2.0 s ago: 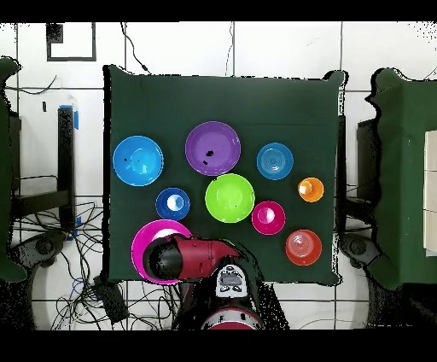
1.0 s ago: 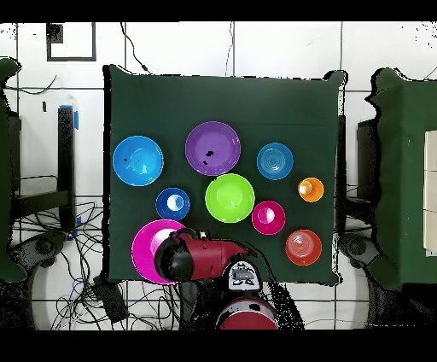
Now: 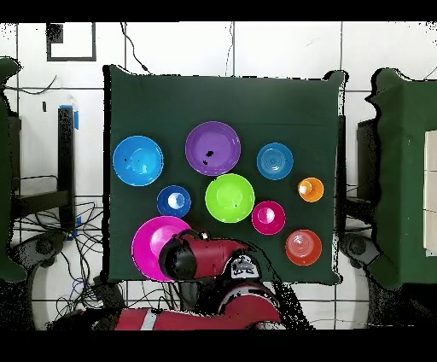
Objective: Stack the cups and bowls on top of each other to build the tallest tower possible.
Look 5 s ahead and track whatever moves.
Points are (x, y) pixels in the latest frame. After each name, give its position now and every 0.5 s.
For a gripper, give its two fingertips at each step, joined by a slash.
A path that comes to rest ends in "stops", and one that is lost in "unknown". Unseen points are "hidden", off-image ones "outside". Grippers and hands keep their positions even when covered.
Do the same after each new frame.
large pink bowl: (164, 249) (161, 249) (157, 249) (154, 251) (152, 249) (146, 246) (141, 245) (147, 239) (153, 226) (149, 215) (135, 206)
gripper: (190, 236)/(203, 234) (184, 241)/(195, 238) (183, 240)/(189, 239) (182, 243)/(187, 242) (179, 248)/(179, 248) (174, 248)/(174, 248) (170, 248)/(170, 248) (179, 243)/(179, 243) (187, 228)/(187, 228) (182, 216)/(182, 216) (167, 201)/(167, 201)

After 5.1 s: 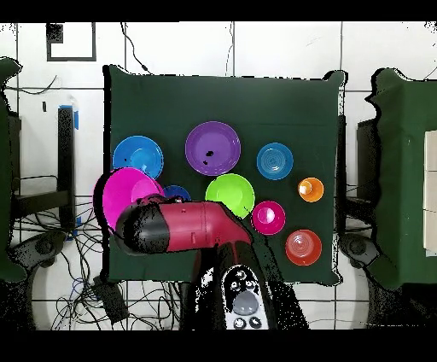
large pink bowl: (133, 206) (113, 184) (118, 165) (141, 156) (180, 149) (197, 147) (196, 149) (189, 154) (190, 160) (191, 164) (191, 166)
purple bowl: (213, 149) (213, 149) (213, 149) (213, 149) (213, 149) hidden hidden (213, 149) (213, 148) (209, 147) (203, 147)
gripper: (172, 206)/(172, 206) (151, 185)/(151, 185) (146, 163)/(146, 163) (161, 153)/(161, 153) (203, 151)/(203, 151) (233, 149)/(233, 149) (232, 149)/(232, 149) (220, 152)/(220, 152) (219, 158)/(219, 158) stops

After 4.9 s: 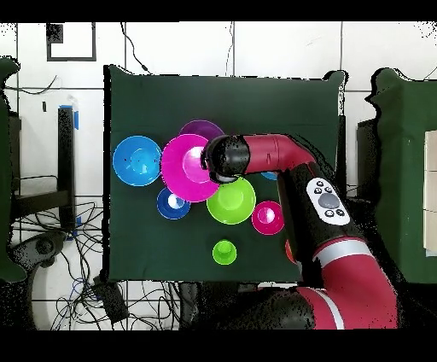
large pink bowl: (192, 168) (188, 159) (183, 150) (181, 148) (180, 141) (184, 138) (190, 133) (202, 133) (206, 141) (202, 151) (199, 152)
purple bowl: (201, 148) (212, 145) (213, 145) (213, 145) (213, 145) (213, 145) (214, 145) (214, 145) (214, 145) hidden hidden
gripper: (220, 160)/(220, 160) (218, 154)/(218, 154) (215, 147)/(215, 147) (213, 143)/(213, 143) (212, 141)/(212, 141) (216, 136)/(216, 136) (224, 129)/(224, 129) (235, 130)/(235, 130) (237, 138)/(237, 138) (231, 154)/(231, 154) (227, 147)/(227, 147)

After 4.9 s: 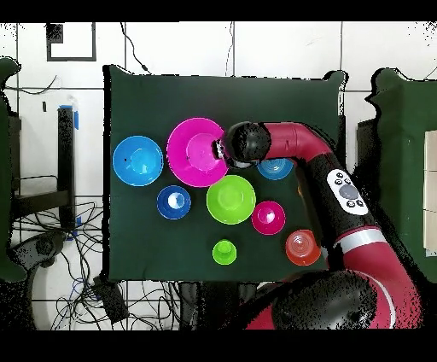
large pink bowl: (199, 152) (198, 148) (193, 147) stops
gripper: (227, 148)/(227, 148) (225, 143)/(225, 143) (216, 139)/(216, 139) (206, 141)/(218, 137) (207, 140)/(219, 136) (221, 138)/(235, 133) (231, 134)/(246, 129) (228, 131)/(243, 126) (210, 128)/(224, 122) (207, 132)/(207, 132) (211, 137)/(211, 137)

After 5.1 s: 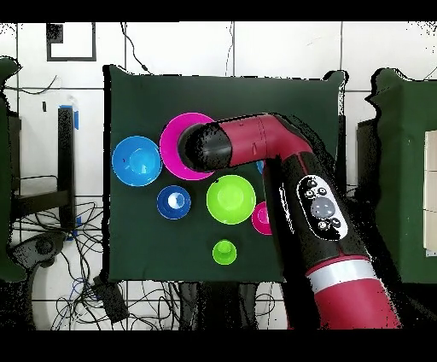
gripper: (212, 137)/(212, 137) (213, 143)/(213, 143) (206, 147)/(206, 147) (196, 153)/(196, 153) (196, 159)/(196, 159) (201, 153)/(201, 153) (207, 144)/(207, 144) (208, 137)/(208, 137) (202, 139)/(202, 139) (203, 137)/(203, 137) (204, 133)/(204, 133)

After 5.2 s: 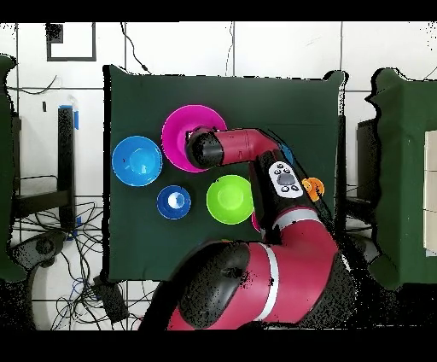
large pink bowl: (195, 138) (198, 137) (201, 136) (206, 133) (209, 131) stops
gripper: (205, 132)/(205, 132) (210, 131)/(210, 131) (217, 129)/(217, 129) (223, 126)/(223, 126) (225, 122)/(225, 122) (223, 121)/(223, 121) (225, 121)/(225, 121) (227, 126)/(227, 126) (222, 136)/(222, 136) (208, 146)/(208, 146) (186, 167)/(186, 167)

